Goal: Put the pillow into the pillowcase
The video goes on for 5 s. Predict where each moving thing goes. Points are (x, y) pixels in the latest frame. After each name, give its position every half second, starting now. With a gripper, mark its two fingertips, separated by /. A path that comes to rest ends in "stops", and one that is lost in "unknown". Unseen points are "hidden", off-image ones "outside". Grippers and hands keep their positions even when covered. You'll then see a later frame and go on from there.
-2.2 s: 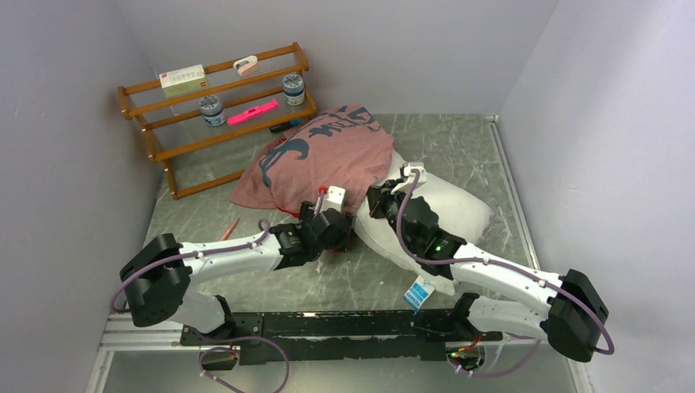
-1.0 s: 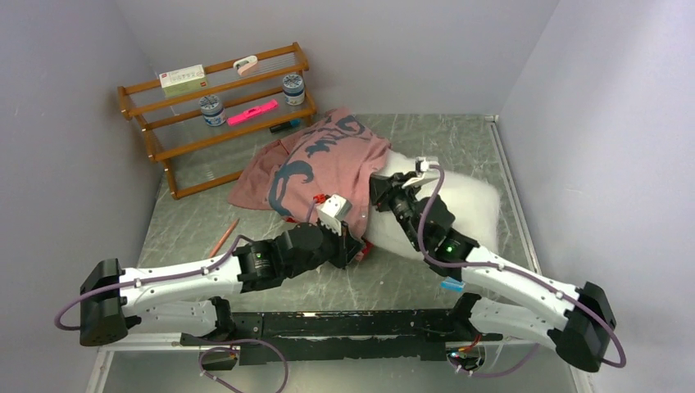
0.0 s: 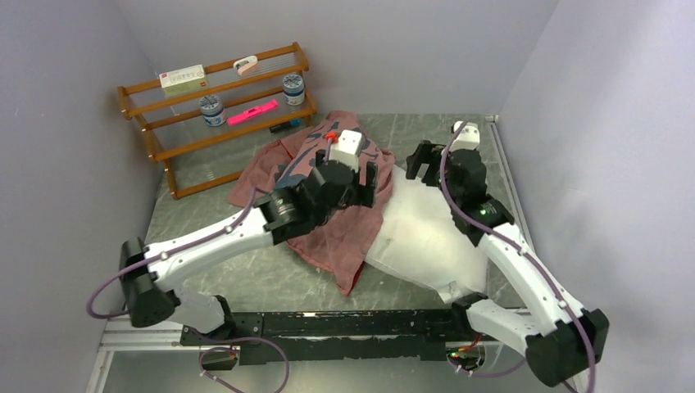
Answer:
pink and red patterned pillowcase: (320, 196) (320, 196) (320, 196) (329, 187) (332, 189) (332, 192) (331, 190) (331, 190) (331, 190) (330, 186) (327, 178)
robot's left gripper: (345, 174)/(376, 182) (368, 162)/(392, 170) (394, 161)/(394, 161) (413, 152)/(413, 152) (432, 174)/(432, 174) (390, 173)/(411, 183) (309, 207)/(329, 208) (308, 230)/(327, 230) (318, 236)/(335, 236) (334, 239)/(334, 239) (350, 227)/(350, 227)
robot's right gripper: (408, 158)/(437, 162) (408, 179)/(428, 186) (406, 178)/(406, 178) (404, 166)/(404, 166) (421, 165)/(421, 165) (417, 164)/(431, 174) (378, 186)/(402, 180) (378, 218)/(400, 194) (401, 233)/(419, 206) (399, 221)/(400, 220) (389, 207)/(389, 207)

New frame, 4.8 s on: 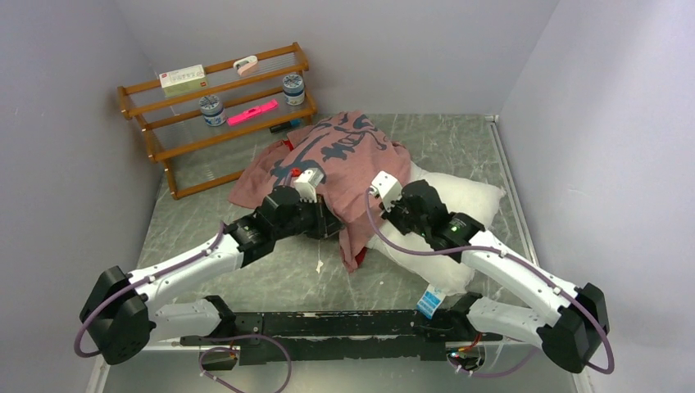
white pillow: (413, 213) (413, 207) (416, 207) (409, 223) (415, 232) (415, 231) (415, 231) (417, 231) (419, 231) (416, 223) (412, 214)
pink and red patterned pillowcase: (328, 178) (325, 184) (325, 199) (326, 214) (325, 222) (325, 220) (326, 220) (334, 217) (335, 217) (335, 213) (335, 210)
robot's left gripper: (344, 225)/(344, 225) (361, 233)/(361, 233) (371, 237)/(378, 240) (355, 175)/(379, 182) (387, 165)/(409, 174) (400, 186)/(401, 186) (414, 166)/(414, 166) (438, 150)/(438, 150) (434, 155)/(434, 155) (433, 152)/(433, 152) (437, 142)/(438, 142)
robot's right gripper: (390, 213)/(390, 213) (387, 196)/(387, 196) (397, 187)/(397, 187) (394, 217)/(400, 213) (419, 194)/(442, 197) (424, 203)/(452, 217) (430, 199)/(430, 199) (415, 175)/(415, 175) (438, 174)/(458, 197) (425, 198)/(425, 198) (430, 175)/(430, 175)

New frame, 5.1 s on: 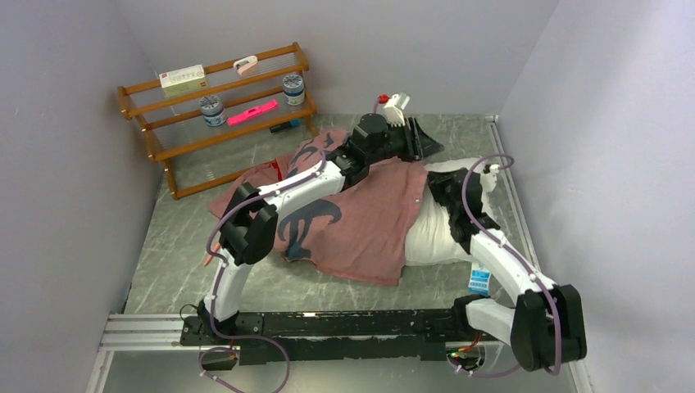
white pillow: (410, 212) (415, 212) (412, 212) (410, 212) (408, 210) (403, 206) (403, 205) (404, 204) (405, 207) (405, 207) (400, 184)
pink and red patterned pillowcase: (335, 208) (335, 207) (332, 205) (331, 203) (330, 201) (328, 198) (328, 201) (328, 205) (331, 206) (331, 206) (319, 202)
robot's left gripper: (435, 148)/(444, 148) (392, 179)/(410, 188) (374, 252)/(394, 267) (383, 253)/(402, 264) (395, 261)/(395, 261) (403, 266)/(403, 266) (404, 265)/(406, 265) (409, 220)/(427, 230) (411, 180)/(436, 190) (420, 198)/(421, 198) (376, 146)/(376, 146)
robot's right gripper: (429, 173)/(429, 174) (425, 175)/(444, 194) (435, 197)/(457, 216) (437, 213)/(456, 232) (428, 215)/(437, 227) (422, 208)/(422, 208) (419, 194)/(419, 194) (423, 202)/(424, 204) (435, 202)/(452, 224) (445, 207)/(463, 226) (429, 212)/(446, 223)

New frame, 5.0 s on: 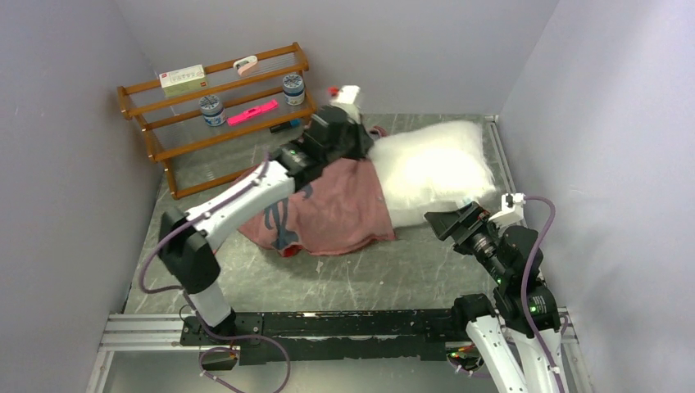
white pillow: (400, 181) (365, 159) (345, 149) (345, 152) (345, 155) (345, 158) (345, 159) (348, 117) (344, 97) (342, 100) (350, 101)
pink and red patterned pillowcase: (318, 202) (296, 198) (283, 198) (281, 199) (279, 201) (278, 203) (277, 204) (313, 193) (330, 186) (332, 186) (342, 186)
orange pencil: hidden hidden (217, 245) (217, 245) (217, 245) (217, 245) (217, 245) (223, 254) (227, 255) stops
robot's left gripper: (371, 142)/(372, 142) (300, 114)/(300, 114) (288, 115)/(289, 115) (287, 120)/(287, 120) (286, 126)/(292, 124) (281, 135)/(296, 137) (287, 143)/(287, 143) (291, 88)/(291, 88) (296, 54)/(296, 54) (287, 30)/(287, 30) (285, 88)/(285, 88)
robot's right gripper: (428, 213)/(445, 223) (419, 218)/(426, 224) (394, 202)/(401, 217) (360, 190)/(371, 202) (368, 188)/(368, 188) (364, 177)/(364, 177) (356, 170)/(356, 170) (389, 98)/(389, 98) (402, 97)/(402, 97) (412, 73)/(412, 73) (422, 34)/(422, 34)

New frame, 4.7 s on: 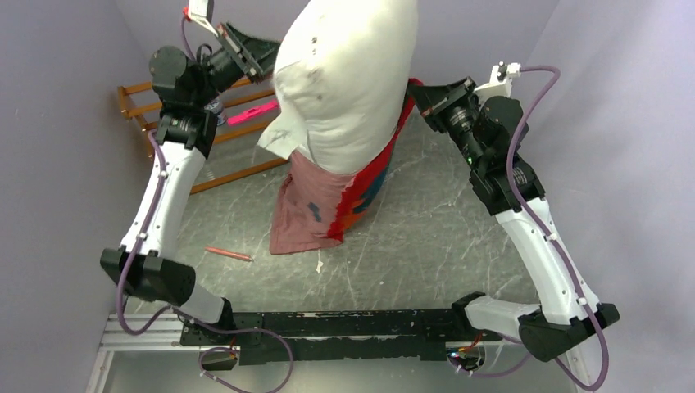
white pillow: (342, 104) (356, 99) (371, 93) (371, 95) (356, 92) (364, 84) (374, 100) (384, 114) (374, 107) (353, 113) (382, 107)
pink and red patterned pillowcase: (332, 187) (351, 184) (369, 182) (333, 177) (345, 163) (408, 157) (341, 163) (359, 194) (379, 194) (353, 197) (358, 183)
robot's left gripper: (295, 45)/(295, 45) (281, 29)/(281, 29) (304, 74)/(304, 74) (338, 10)/(338, 10) (328, 58)/(328, 58) (309, 61)/(309, 61) (311, 8)/(311, 8) (335, 116)/(335, 116) (319, 68)/(319, 68) (319, 52)/(319, 52) (341, 99)/(341, 99)
robot's right gripper: (413, 86)/(413, 86) (410, 54)/(410, 54) (389, 54)/(389, 54) (371, 73)/(371, 73) (426, 29)/(426, 29) (450, 5)/(450, 5) (426, 70)/(426, 70) (425, 84)/(425, 84) (430, 68)/(430, 68) (419, 107)/(419, 107) (422, 69)/(422, 69)

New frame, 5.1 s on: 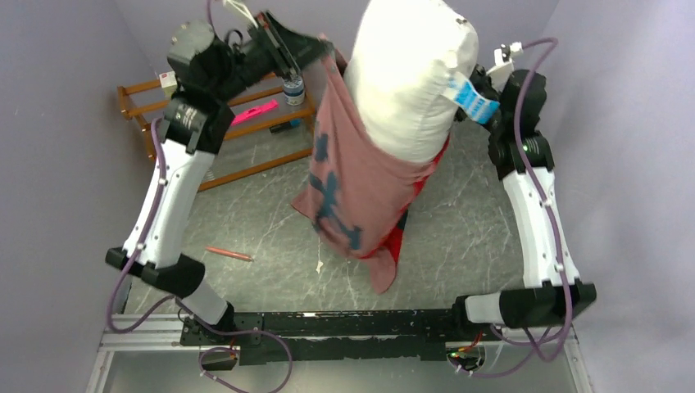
white pillow: (395, 103) (370, 100) (376, 96) (372, 95) (368, 91) (359, 91) (359, 103) (379, 95) (383, 91) (387, 87) (390, 85)
pink and red patterned pillowcase: (364, 177) (356, 177) (374, 176) (360, 165) (359, 155) (361, 154) (355, 169) (361, 162) (367, 150) (374, 138) (378, 130)
robot's left gripper: (330, 43)/(330, 43) (317, 118)/(317, 118) (324, 41)/(324, 41) (302, 6)/(302, 6) (291, 50)/(291, 50) (281, 5)/(281, 5) (331, 68)/(331, 68) (325, 13)/(325, 13) (300, 41)/(300, 41) (310, 23)/(310, 23) outside
robot's right gripper: (421, 87)/(421, 87) (447, 10)/(447, 10) (441, 41)/(441, 41) (456, 22)/(456, 22) (480, 3)/(480, 3) (466, 30)/(466, 30) (441, 6)/(441, 6) (428, 50)/(428, 50) outside outside outside

